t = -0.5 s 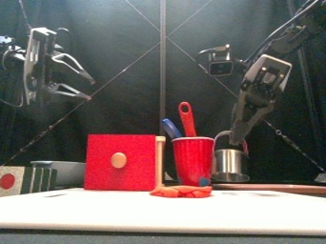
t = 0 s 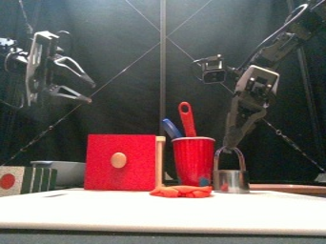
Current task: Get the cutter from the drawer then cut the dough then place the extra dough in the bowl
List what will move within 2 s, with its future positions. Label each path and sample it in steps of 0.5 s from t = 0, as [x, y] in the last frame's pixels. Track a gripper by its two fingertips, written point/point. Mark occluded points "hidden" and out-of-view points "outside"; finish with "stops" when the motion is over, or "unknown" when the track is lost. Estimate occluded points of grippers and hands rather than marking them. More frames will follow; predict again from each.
left gripper: [95, 86]/[91, 101] [103, 96]/[100, 104] [118, 120]/[115, 123] [124, 145]/[122, 146] [127, 148]/[125, 149]
right gripper: [226, 151]/[229, 152] [191, 110]/[195, 112] [128, 114]/[132, 116] [102, 144]/[106, 145] [105, 147]/[109, 148]

